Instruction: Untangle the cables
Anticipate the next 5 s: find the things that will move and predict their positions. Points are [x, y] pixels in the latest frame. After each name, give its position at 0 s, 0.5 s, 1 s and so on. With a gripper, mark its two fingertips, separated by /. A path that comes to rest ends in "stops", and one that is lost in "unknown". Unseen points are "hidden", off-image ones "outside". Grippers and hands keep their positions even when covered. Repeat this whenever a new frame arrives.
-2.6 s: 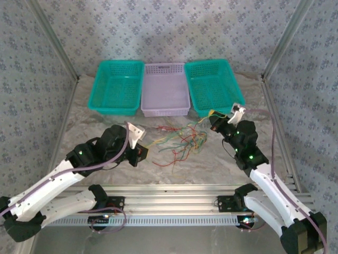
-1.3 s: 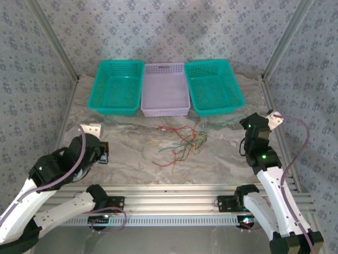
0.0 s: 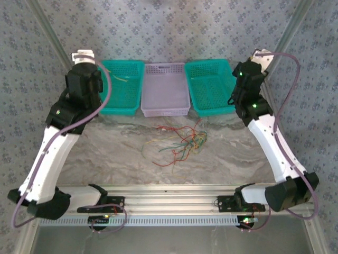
teal plastic basket: [213, 87] [213, 87] [213, 87] [213, 87] [213, 87] [212, 92] [210, 98] [210, 98] [212, 98] stops
yellow cable: [106, 76] hidden hidden hidden [115, 89] [116, 89] [116, 90] [115, 94] [115, 97] [114, 99] [113, 100]
green cable: [236, 74] [231, 77] [226, 81] [222, 81] [218, 81] [213, 87] [210, 94] [211, 95] [213, 99] [214, 103] [214, 103]
robot's left gripper: [80, 69]/[80, 69] [93, 65]/[93, 65] [106, 80]/[106, 80] [116, 90]/[116, 90] [124, 94]/[125, 94] [127, 93]/[127, 93] [127, 95]/[129, 95] [124, 92]/[133, 92] [122, 89]/[135, 89] [122, 71]/[141, 71] [114, 82]/[134, 81]
robot's right gripper: [255, 60]/[255, 60] [247, 58]/[247, 58] [244, 60]/[244, 60] [238, 59]/[238, 59] [232, 56]/[232, 56] [224, 72]/[224, 72] [220, 81]/[220, 81] [218, 82]/[220, 82] [214, 80]/[224, 80] [203, 82]/[218, 83] [203, 112]/[217, 113]

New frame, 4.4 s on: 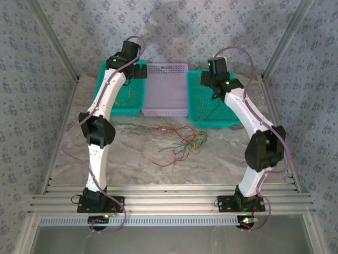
teal plastic basket: [213, 98] [213, 98] [213, 98] [213, 96] [213, 91] stops
green cable: [214, 103] [214, 103] [215, 103] [215, 102] [217, 95] stops
green cable: [192, 141] [192, 141] [192, 141] [192, 141] [192, 141] [192, 141] [192, 141] [192, 141] [191, 140] [185, 136] [168, 130]
green cable: [183, 147] [183, 147] [183, 147] [183, 147] [183, 147] [183, 147] [183, 147] [183, 147] [183, 148] [182, 143] [174, 136]
green cable: [198, 141] [198, 141] [198, 141] [198, 141] [198, 141] [198, 141] [198, 141] [198, 141] [198, 141] [200, 137] [205, 129]
red cable: [176, 137] [176, 137] [176, 137] [176, 137] [176, 137] [176, 137] [176, 137] [176, 137] [176, 137] [174, 139] [164, 144]
red cable: [192, 134] [192, 134] [192, 134] [192, 134] [192, 134] [192, 134] [192, 134] [192, 134] [192, 134] [196, 134] [201, 132]
yellow cable: [165, 141] [165, 141] [165, 141] [165, 141] [165, 141] [165, 141] [165, 141] [165, 141] [165, 141] [164, 141] [157, 142]
yellow cable: [194, 140] [194, 140] [194, 140] [194, 140] [194, 140] [194, 140] [194, 140] [195, 140] [195, 141] [197, 138] [198, 132]
robot's left gripper: [122, 73]/[141, 73] [116, 79]/[136, 77] [114, 94]/[135, 92] [116, 118]/[137, 115] [129, 133]/[149, 131] [157, 142]/[175, 142] [176, 143]/[193, 144] [180, 144]/[192, 145] [188, 141]/[190, 141] [181, 141]/[181, 141] [157, 131]/[157, 131]
robot's right gripper: [207, 76]/[221, 78] [203, 108]/[218, 110] [206, 131]/[219, 134] [209, 125]/[221, 131] [208, 114]/[219, 120] [201, 137]/[211, 139] [199, 143]/[206, 145] [201, 143]/[203, 143] [202, 143]/[202, 143] [215, 139]/[215, 139] [227, 135]/[227, 135]

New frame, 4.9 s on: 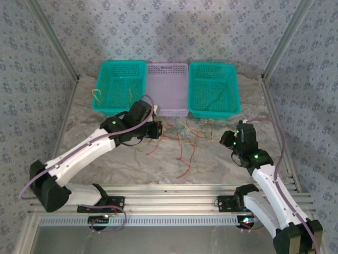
green cable: [172, 130] [153, 128] [146, 120] [148, 107] [170, 103] [193, 99] [212, 98] [213, 102] stops
green cable: [177, 135] [161, 139] [149, 145] [146, 167] stops
green cable: [202, 130] [210, 129] [199, 137] [199, 141] stops
red cable: [167, 142] [154, 150] stops
red cable: [184, 148] [162, 155] [158, 157] stops
red cable: [200, 132] [203, 132] [192, 137] [193, 140] stops
yellow cable: [160, 142] [147, 145] stops
yellow cable: [198, 132] [198, 133] [189, 139] [189, 141] [191, 141] stops
robot's left gripper: [161, 130]/[161, 130] [137, 128]/[137, 128] [137, 120]/[137, 120] [137, 108]/[137, 108] [147, 92]/[147, 92] [198, 67]/[198, 67] [204, 93]/[205, 93] [199, 91]/[214, 90] [168, 77]/[187, 80] [133, 108]/[152, 108] [118, 119]/[138, 118]
robot's right gripper: [225, 135]/[225, 135] [229, 133]/[229, 133] [208, 138]/[209, 138] [182, 136]/[191, 135] [192, 129]/[203, 129] [218, 131]/[230, 132] [226, 137]/[239, 138] [222, 137]/[235, 137] [183, 149]/[194, 147] [158, 157]/[169, 152] [162, 156]/[170, 152]

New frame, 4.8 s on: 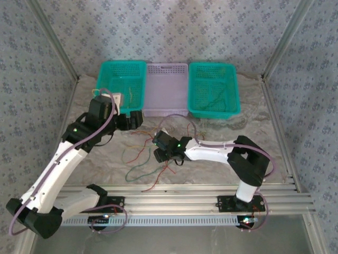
red cable: [153, 150] [156, 145] [161, 134] [166, 110] [165, 103] [163, 101] [160, 107] [156, 112] [157, 107] [157, 103] [161, 91]
red cable: [157, 158] [159, 153] [163, 146] [171, 131] [173, 126] [171, 125] [170, 128] [168, 133] [170, 138] [171, 143] [173, 147]
yellow cable: [146, 145] [146, 144] [148, 141] [153, 134] [154, 136] [157, 140] stops
robot's left gripper: [120, 116]/[139, 115] [118, 119]/[137, 118] [121, 120]/[140, 118] [131, 121]/[148, 118] [141, 121]/[156, 118] [144, 122]/[159, 119] [142, 116]/[156, 114] [144, 115]/[149, 114] [144, 113]/[144, 113] [143, 105]/[143, 105] [146, 83]/[146, 83]
robot's right gripper: [159, 154]/[168, 150] [166, 155]/[170, 153] [174, 137]/[175, 137] [180, 117]/[180, 117] [181, 111]/[181, 111] [181, 111]/[181, 111] [177, 116]/[177, 116] [174, 120]/[174, 120] [176, 122]/[176, 122] [182, 126]/[186, 125] [187, 127]/[193, 126]

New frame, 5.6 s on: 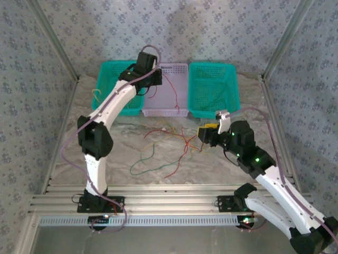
green cable: [198, 142] [198, 142] [198, 142] [198, 142] [197, 142] [193, 138] [187, 135] [184, 138] stops
red cable: [173, 147] [173, 147] [173, 147] [173, 147] [173, 147] [172, 140] [167, 134] [165, 137] [163, 138] [162, 138] [163, 141]
red cable: [192, 142] [192, 142] [192, 142] [192, 142] [191, 142] [187, 135] [179, 127] [175, 129] [174, 130] [173, 130] [176, 138]
yellow cable: [190, 141] [190, 141] [190, 141] [190, 141] [190, 141] [188, 137] [183, 133] [180, 136] [179, 137] [179, 138] [181, 138]
robot's left gripper: [157, 77]/[157, 77] [159, 74]/[159, 74] [159, 86]/[167, 87] [155, 73]/[174, 73] [146, 89]/[166, 88] [132, 118]/[151, 116] [149, 126]/[165, 123] [153, 126]/[168, 122] [149, 123]/[162, 117] [153, 124]/[165, 118] [157, 127]/[166, 126]
robot's right gripper: [198, 128]/[205, 126] [199, 134]/[206, 132] [193, 138]/[200, 137] [184, 146]/[191, 144] [183, 141]/[189, 139] [185, 133]/[185, 133] [177, 120]/[177, 120] [173, 123]/[173, 123] [173, 125]/[173, 125] stops

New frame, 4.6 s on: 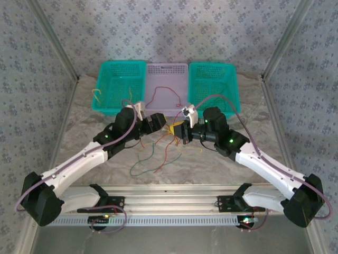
green cable: [183, 140] [186, 139] [185, 141] [185, 139] [185, 139] [185, 138] [185, 135] [179, 135] [168, 137] [166, 142] [171, 145]
red cable: [162, 139] [163, 142] [162, 145] [164, 144] [165, 144] [163, 142] [159, 140] [156, 138] [153, 137] [158, 138] [160, 140]
red cable: [173, 131] [176, 140] [180, 138] [183, 133] [183, 131] [184, 126] [188, 122] [182, 125] [170, 133] [166, 135] [170, 135]
yellow cable: [178, 138] [182, 138] [180, 141] [182, 138] [183, 138] [182, 135] [179, 130] [173, 129] [164, 131] stops
robot's left gripper: [153, 124]/[165, 118] [157, 131]/[166, 130] [149, 134]/[162, 136] [158, 136]/[168, 138] [164, 138]/[167, 139] [163, 136]/[163, 136] [151, 135]/[151, 135] [139, 131]/[139, 131] [136, 130]/[136, 130] [138, 127]/[138, 127] [142, 125]/[142, 125]
robot's right gripper: [171, 127]/[171, 127] [174, 126]/[174, 126] [174, 127]/[174, 127] [179, 118]/[179, 118] [178, 117]/[178, 117] [180, 116]/[180, 116] [202, 109]/[202, 109] [216, 114]/[216, 114] [210, 120]/[212, 121] [186, 123]/[192, 122] [162, 139]/[168, 137]

